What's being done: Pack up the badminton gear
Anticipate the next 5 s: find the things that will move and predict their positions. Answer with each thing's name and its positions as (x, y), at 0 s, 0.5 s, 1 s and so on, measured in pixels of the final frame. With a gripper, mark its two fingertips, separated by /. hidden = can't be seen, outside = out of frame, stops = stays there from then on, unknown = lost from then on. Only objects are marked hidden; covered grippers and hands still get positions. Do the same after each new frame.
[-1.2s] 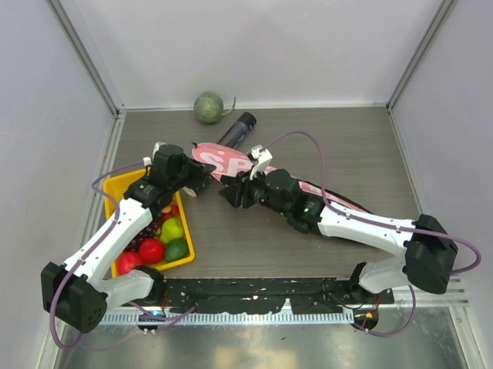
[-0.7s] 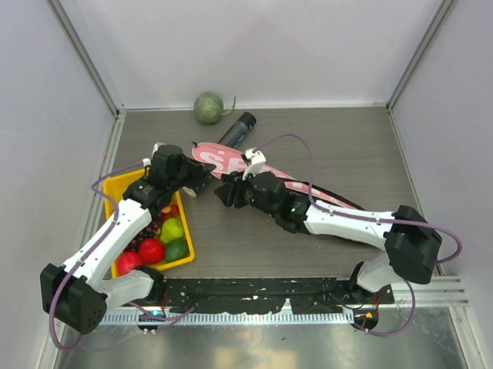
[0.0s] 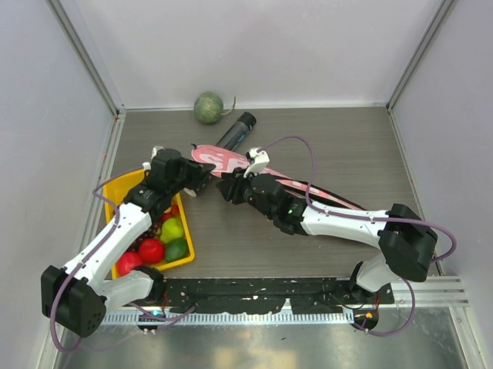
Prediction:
pink racket bag: (275, 182) (280, 184) (287, 185) (278, 169) (262, 159) (259, 154) (263, 153) (260, 153) (255, 152) (249, 151) (270, 154)
robot's left gripper: (213, 167)/(213, 167) (213, 168)/(213, 168) (213, 168)/(213, 168) (211, 152)/(212, 152) (197, 146)/(197, 146) (183, 149)/(183, 149) (175, 150)/(175, 150) (177, 144)/(177, 144) (181, 137)/(181, 137) (189, 133)/(189, 133) (204, 138)/(204, 138)
robot's right gripper: (219, 182)/(225, 181) (233, 184)/(234, 184) (257, 191)/(257, 191) (290, 185)/(291, 185) (333, 187)/(333, 188) (369, 178)/(370, 178) (389, 175)/(390, 176) (382, 180)/(383, 181) (383, 175)/(400, 186) (291, 177)/(312, 158) (267, 180)/(278, 160)

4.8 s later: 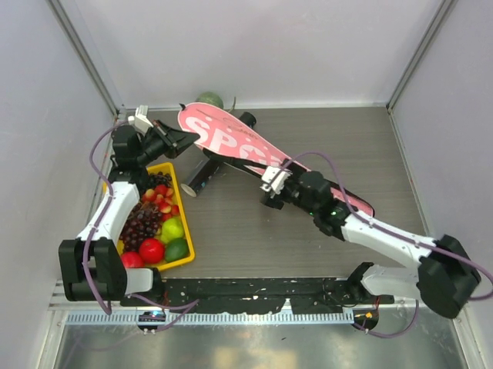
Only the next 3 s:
pink racket bag: (265, 158) (280, 148) (304, 134) (285, 172) (286, 174) (289, 177) (290, 178)
robot's left gripper: (199, 136)/(199, 136) (202, 138)/(208, 127) (187, 139)/(202, 133) (194, 178)/(212, 179) (195, 182)/(213, 186) (189, 179)/(209, 186) (184, 175)/(205, 186)
robot's right gripper: (267, 189)/(282, 164) (278, 157)/(281, 154) (305, 114)/(308, 114) (285, 159)/(288, 161) (295, 159)/(308, 171) (323, 157)/(348, 165) (332, 167)/(359, 166)

